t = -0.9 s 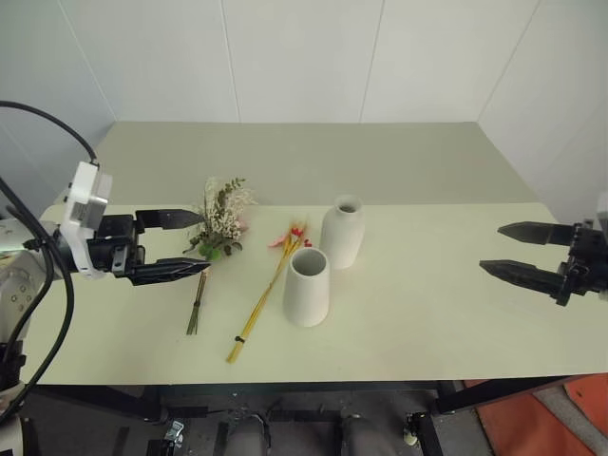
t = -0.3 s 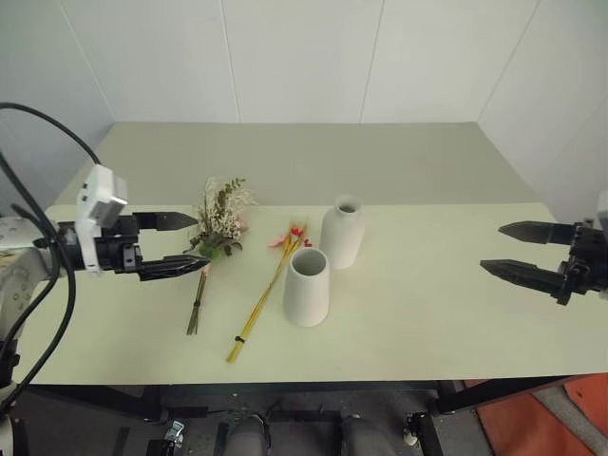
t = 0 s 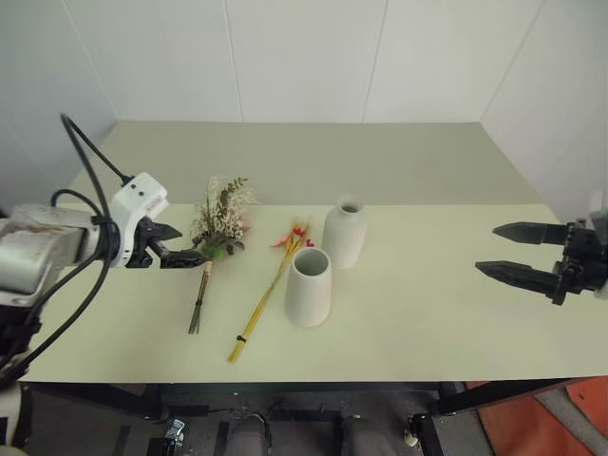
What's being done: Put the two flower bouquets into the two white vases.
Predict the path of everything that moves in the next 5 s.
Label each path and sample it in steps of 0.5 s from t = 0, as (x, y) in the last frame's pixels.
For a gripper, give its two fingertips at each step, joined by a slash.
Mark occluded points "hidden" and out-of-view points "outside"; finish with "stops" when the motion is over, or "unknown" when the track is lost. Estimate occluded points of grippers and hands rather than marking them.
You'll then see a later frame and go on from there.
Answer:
cream and green dried flower bouquet: (217, 237) (209, 237) (210, 196) (251, 64) (339, 15) (384, 60) (395, 77) (402, 102) (401, 110) stops
yellow-stemmed bouquet with red flowers: (275, 279) (275, 279) (275, 279) (275, 279) (275, 279) (275, 279) (275, 279) (275, 279) (275, 279) (275, 279) (287, 222)
left gripper: (182, 235)/(208, 258) (191, 264)/(205, 272) (187, 231)/(194, 235) (252, 115)/(260, 118) (346, 72)/(353, 74) (378, 115)/(385, 118) (370, 133)/(380, 140) (317, 159)/(343, 178) (265, 218)/(294, 235) (266, 266)/(285, 280) (285, 225)/(299, 236)

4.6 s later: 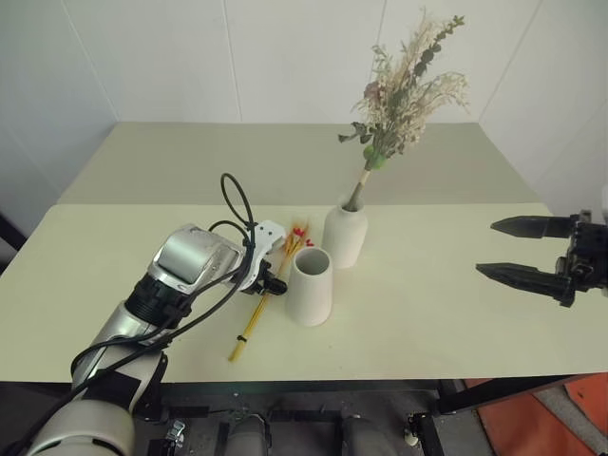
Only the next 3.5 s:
yellow-stemmed bouquet with red flowers: (275, 279) (290, 207) (306, 135) (333, 91) (327, 95) (333, 109) (354, 188) (359, 189)
left gripper: (269, 275)/(286, 288) (289, 213)/(302, 223) (309, 152)/(318, 158) (338, 123)/(344, 125) (332, 130)/(337, 134) (332, 157)/(337, 161) (310, 209)/(321, 235) (227, 215)/(237, 254)
right gripper: (490, 226)/(475, 266) (487, 226)/(473, 267) (485, 225)/(472, 267) (483, 226)/(470, 268) (484, 226)/(469, 268) (480, 228)/(467, 271) (483, 231)/(469, 272) (475, 231)/(463, 270)

